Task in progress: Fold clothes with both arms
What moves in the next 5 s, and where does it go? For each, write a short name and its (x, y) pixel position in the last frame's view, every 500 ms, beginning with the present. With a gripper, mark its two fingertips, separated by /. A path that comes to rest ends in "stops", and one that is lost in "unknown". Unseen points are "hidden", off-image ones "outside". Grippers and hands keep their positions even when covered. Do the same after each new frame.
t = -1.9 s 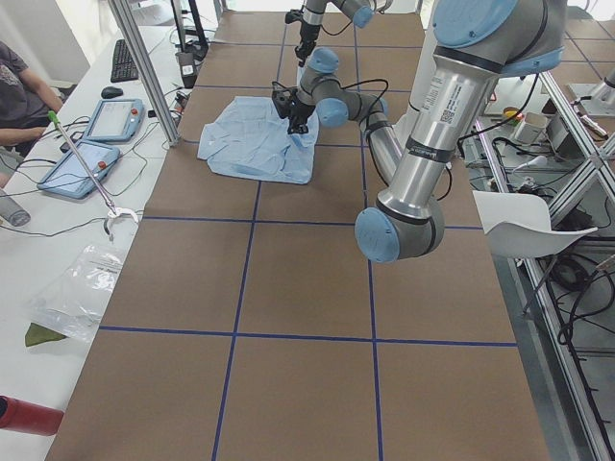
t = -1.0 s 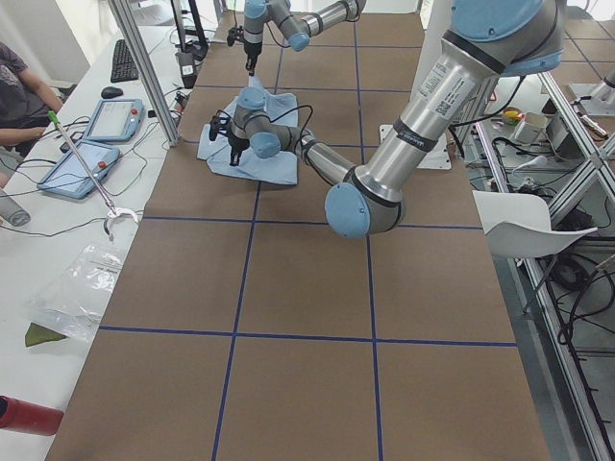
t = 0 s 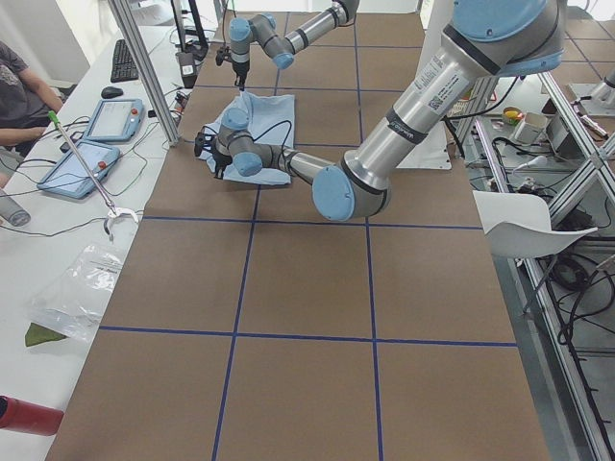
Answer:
light blue shirt: (254, 138) (254, 139) (254, 140) (254, 140) (254, 140) (254, 140) (254, 140) (254, 140) (254, 140) (266, 136) (282, 131)
robot's left gripper: (217, 177)/(217, 177) (215, 181)/(215, 179) (214, 184)/(215, 173) (215, 181)/(217, 170) (216, 183)/(217, 172) (216, 184)/(217, 173) (217, 186)/(218, 174) (217, 186)/(218, 175) (218, 187)/(218, 176) (218, 187)/(218, 175) (233, 179)/(234, 168)
robot's right gripper: (243, 90)/(243, 90) (243, 93)/(243, 93) (242, 97)/(244, 91) (267, 95)/(274, 88) (280, 94)/(289, 89) (277, 97)/(287, 95) (280, 96)/(291, 94) (284, 98)/(295, 95) (288, 100)/(295, 98) (293, 97)/(293, 97) (323, 95)/(323, 95)

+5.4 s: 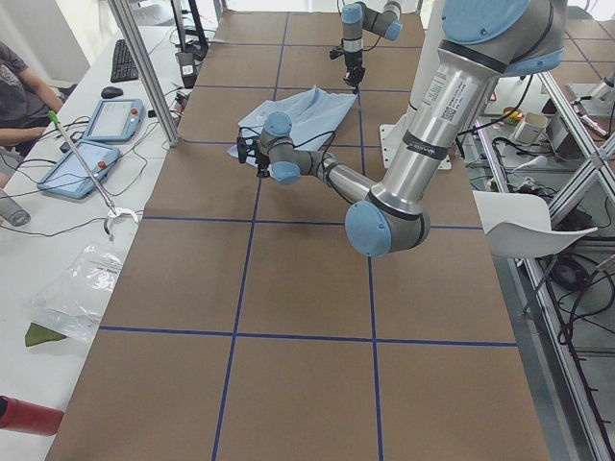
light blue shirt: (293, 127) (303, 127) (312, 127) (322, 127) (322, 127) (322, 127) (316, 131) (306, 137) (293, 142) (283, 147) (283, 147)
robot's left gripper: (258, 176)/(256, 164) (285, 170)/(281, 158) (310, 168)/(304, 157) (314, 169)/(308, 158) (313, 171)/(308, 161) (309, 168)/(308, 165) (288, 164)/(288, 164) (233, 165)/(233, 165) (223, 168)/(223, 162) (244, 171)/(244, 160) (253, 177)/(252, 165)
robot's right gripper: (354, 95)/(355, 94) (386, 96)/(386, 96) (371, 94)/(380, 88) (349, 91)/(364, 84) (347, 91)/(362, 84) (346, 92)/(362, 85) (346, 92)/(361, 85) (339, 89)/(355, 83) (324, 96)/(340, 91) (334, 114)/(341, 105) (338, 128)/(334, 116)

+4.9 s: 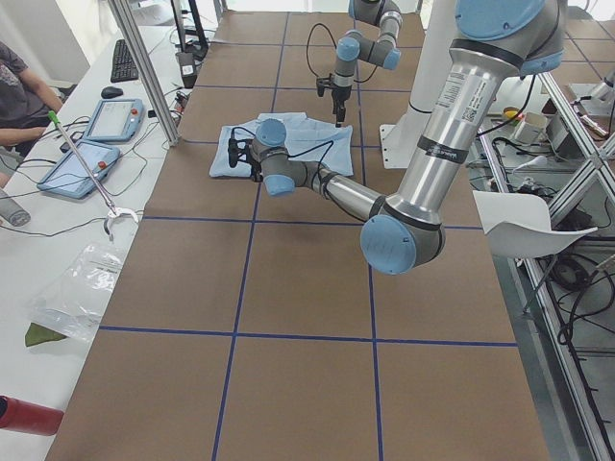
robot's right gripper: (338, 127)/(335, 115) (337, 134)/(329, 121) (337, 135)/(329, 121) (336, 122)/(329, 109) (338, 113)/(332, 99) (341, 118)/(342, 106) (340, 121)/(352, 113) (338, 126)/(353, 122) (338, 129)/(354, 125) (338, 130)/(354, 126) (338, 134)/(353, 131)

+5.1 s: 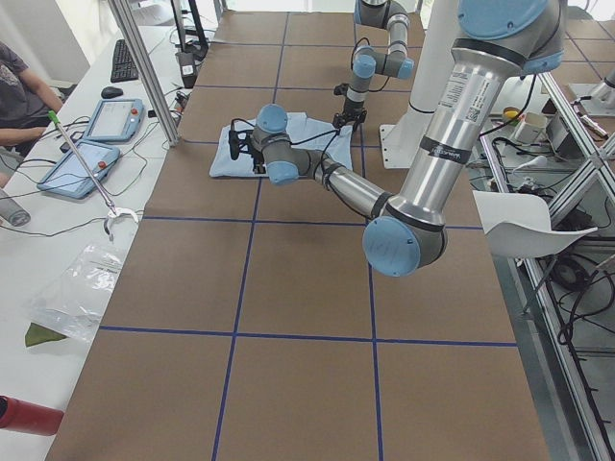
robot's left gripper: (255, 170)/(254, 158) (255, 170)/(254, 158) (255, 170)/(254, 157) (257, 166)/(254, 154) (299, 160)/(293, 149) (342, 166)/(335, 157) (355, 170)/(348, 162) (358, 170)/(351, 162) (358, 173)/(351, 165) (358, 172)/(351, 164) (354, 169)/(351, 166)
robot's right gripper: (338, 135)/(353, 131) (341, 136)/(351, 133) (344, 134)/(347, 133) (343, 131)/(343, 131) (344, 126)/(344, 125) stops

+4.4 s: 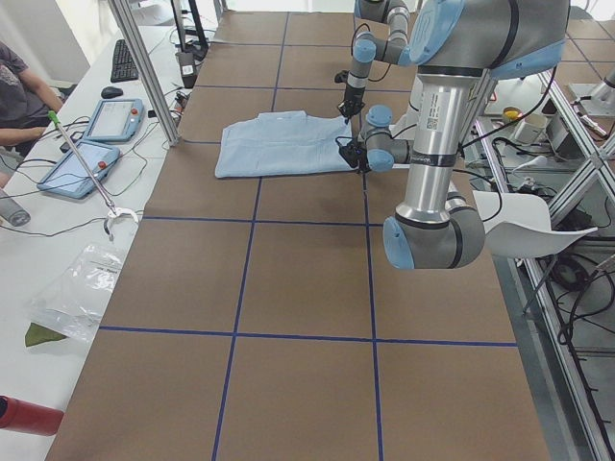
light blue shirt: (284, 145) (284, 145) (284, 144) (282, 143) (279, 142) (274, 142) (269, 142) (263, 142) (260, 143) stops
robot's left gripper: (358, 172)/(351, 165) (356, 170)/(350, 165) (352, 164)/(352, 164) (354, 143)/(354, 143) (321, 133)/(321, 133) (279, 138)/(279, 138) (248, 148)/(247, 147) (234, 153)/(233, 153) (227, 160)/(227, 160) (222, 165)/(222, 164) (221, 170)/(215, 159)
robot's right gripper: (347, 124)/(347, 124) (347, 124)/(347, 124) (347, 124)/(348, 124) (349, 115)/(349, 115) (329, 101)/(330, 101) (293, 98)/(294, 98) (264, 106)/(264, 106) (248, 114)/(248, 114) (240, 117)/(240, 117) (235, 120)/(236, 120) (223, 118)/(234, 116)

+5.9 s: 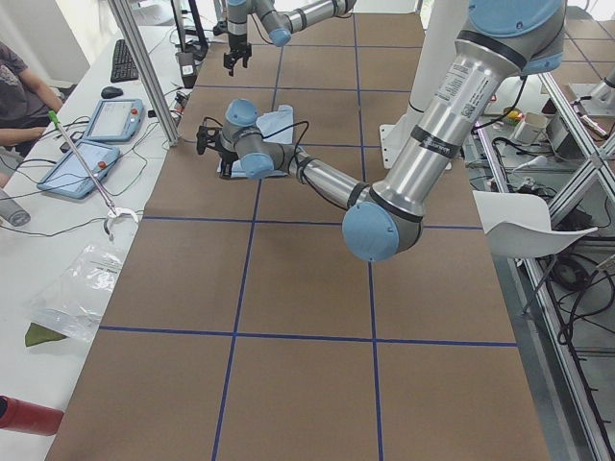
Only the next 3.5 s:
robot's left gripper: (223, 177)/(224, 164) (214, 211)/(222, 199) (214, 268)/(228, 252) (228, 310)/(244, 287) (231, 323)/(249, 291) (230, 323)/(245, 290) stops
robot's right gripper: (232, 77)/(245, 69) (251, 46)/(257, 38) (275, 20)/(277, 12) (294, 15)/(295, 7) (298, 15)/(299, 7) (296, 14)/(297, 6) (296, 14)/(298, 6) (299, 16)/(301, 10)

